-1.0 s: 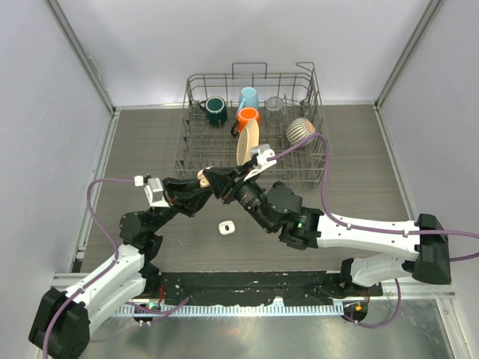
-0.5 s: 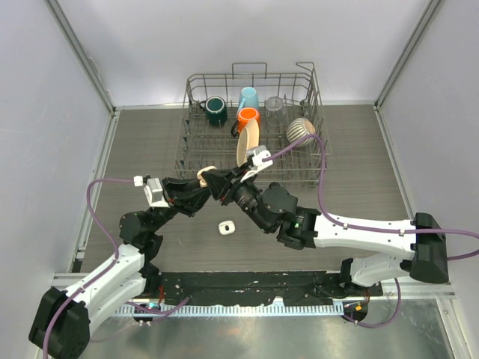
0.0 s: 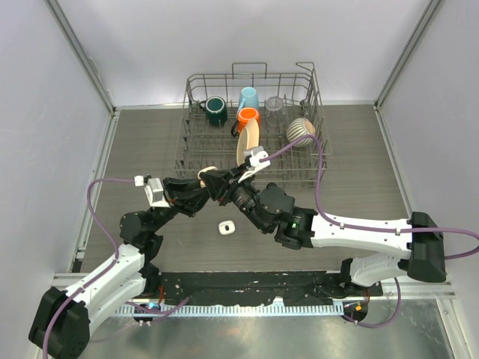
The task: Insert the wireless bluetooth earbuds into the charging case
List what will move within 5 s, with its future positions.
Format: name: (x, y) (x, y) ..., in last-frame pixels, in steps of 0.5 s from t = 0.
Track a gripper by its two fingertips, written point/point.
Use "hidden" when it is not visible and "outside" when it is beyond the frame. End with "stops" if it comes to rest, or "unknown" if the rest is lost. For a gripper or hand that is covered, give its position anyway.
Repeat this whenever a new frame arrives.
beige earbud charging case: (207, 177) (207, 177) (207, 176) (207, 176) (207, 176) (207, 178) (211, 184) (215, 190) (219, 192) (221, 191) (223, 190)
robot's left gripper: (213, 179)/(216, 184) (213, 179)/(215, 184) (213, 179)/(216, 184) (213, 179)/(216, 184) (212, 179)/(215, 184) (212, 180)/(215, 186) (215, 187)/(217, 192) (218, 193)/(220, 199) (223, 195)/(224, 201) (224, 194)/(226, 200) (226, 192)/(227, 198)
robot's right gripper: (202, 174)/(206, 171) (201, 175)/(206, 173) (203, 177)/(208, 175) (200, 180)/(210, 175) (200, 177)/(217, 170) (218, 148)/(238, 146) (230, 144)/(252, 147) (221, 154)/(245, 156) (217, 158)/(238, 159) (217, 170)/(238, 168) (221, 177)/(242, 173)

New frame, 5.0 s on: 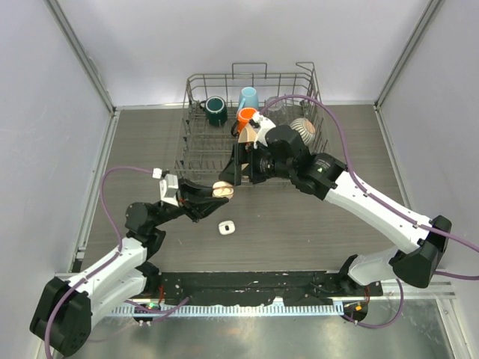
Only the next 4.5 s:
beige earbud charging case: (223, 190) (225, 194) (248, 208) (253, 221) (255, 225) stops
robot's left gripper: (226, 192)/(227, 198) (227, 193)/(229, 198) (254, 208)/(256, 211) (253, 225)/(256, 226) (254, 228)/(258, 228) (256, 226)/(266, 225) (248, 218)/(269, 220) (225, 187)/(247, 193) (176, 162)/(203, 164) (141, 169)/(166, 163)
robot's right gripper: (221, 178)/(242, 173) (227, 184)/(249, 175) (271, 154)/(299, 157) (292, 153)/(318, 163) (292, 154)/(319, 164) (293, 156)/(320, 166) (300, 152)/(327, 164) (321, 146)/(347, 161) (334, 147)/(361, 162) (341, 175)/(364, 192)

